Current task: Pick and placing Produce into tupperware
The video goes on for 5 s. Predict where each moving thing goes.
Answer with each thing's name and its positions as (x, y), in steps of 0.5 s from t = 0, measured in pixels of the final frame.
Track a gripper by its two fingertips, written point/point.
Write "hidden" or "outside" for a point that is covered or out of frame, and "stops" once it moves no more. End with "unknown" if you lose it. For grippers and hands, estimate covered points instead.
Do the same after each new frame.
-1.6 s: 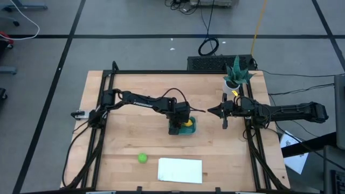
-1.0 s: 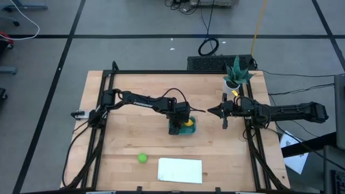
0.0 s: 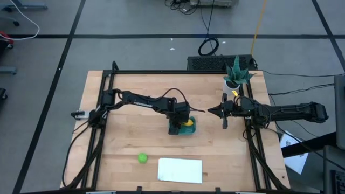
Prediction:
robot's left gripper: (181, 123)/(180, 128) (180, 122)/(179, 127) (180, 122)/(179, 127) (180, 122)/(179, 128) (180, 121)/(179, 128) (179, 121)/(178, 128) (179, 119)/(178, 127) (178, 115)/(177, 123) (178, 110)/(177, 117) (177, 113)/(177, 113) (177, 113)/(177, 113)

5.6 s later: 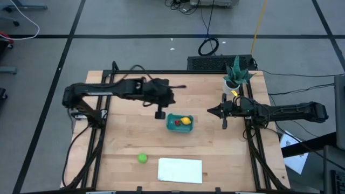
robot's left gripper: (175, 101)/(175, 102) (159, 89)/(159, 89) (144, 83)/(144, 83) (131, 80)/(131, 80) (128, 91)/(128, 91) (135, 102)/(135, 102) (139, 111)/(139, 111) (139, 114)/(139, 114) (137, 124)/(137, 124) (137, 132)/(137, 133) (137, 133)/(137, 134)

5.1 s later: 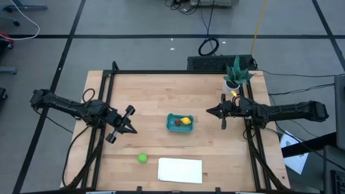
robot's left gripper: (137, 133)/(137, 133) (139, 135)/(139, 135) (146, 138)/(145, 139) (147, 142)/(147, 142) (147, 144)/(147, 145) (141, 144)/(141, 144) (138, 143)/(138, 144) (139, 145)/(139, 145) (139, 148)/(139, 148) (140, 144)/(139, 151) (143, 145)/(141, 156)

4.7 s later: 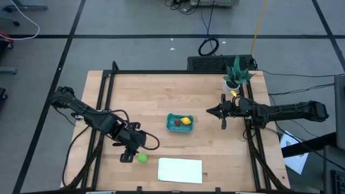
green lime: (142, 158) (142, 158) hidden hidden hidden hidden hidden hidden hidden hidden (139, 144)
robot's left gripper: (141, 143)/(139, 153) (144, 147)/(141, 158) (144, 150)/(142, 161) (145, 151)/(143, 163) (141, 148)/(140, 162) (143, 152)/(143, 165) (143, 151)/(143, 165) (143, 152)/(142, 163) (143, 154)/(142, 162) (143, 148)/(141, 158) (141, 140)/(139, 150)

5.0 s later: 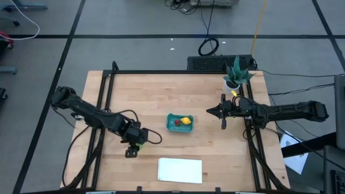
green lime: (139, 144) (136, 132) (132, 121) (125, 110) (117, 102) (118, 102) (133, 109) (136, 112) (139, 115) (140, 111) (149, 108)
robot's left gripper: (141, 140)/(139, 150) (138, 127)/(137, 137) (134, 114)/(133, 125) (128, 104)/(127, 114) (119, 96)/(118, 107) (124, 97)/(123, 108) (137, 104)/(137, 115) (140, 107)/(139, 118) (143, 110)/(142, 121) (144, 106)/(144, 117) (153, 102)/(153, 112)

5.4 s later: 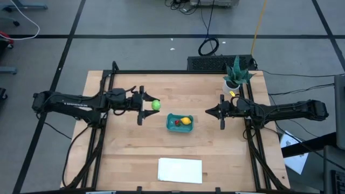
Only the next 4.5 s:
green lime: (156, 105) (164, 106) (170, 105) (174, 101) (180, 104) (182, 108) (178, 113) (177, 118) stops
robot's left gripper: (160, 101)/(160, 111) (168, 102)/(167, 112) (175, 100)/(174, 111) (178, 97)/(177, 107) (186, 99)/(185, 108) (183, 106)/(183, 114) (180, 112)/(179, 120) (178, 115)/(176, 123) (176, 116)/(174, 124) (177, 116)/(174, 125)

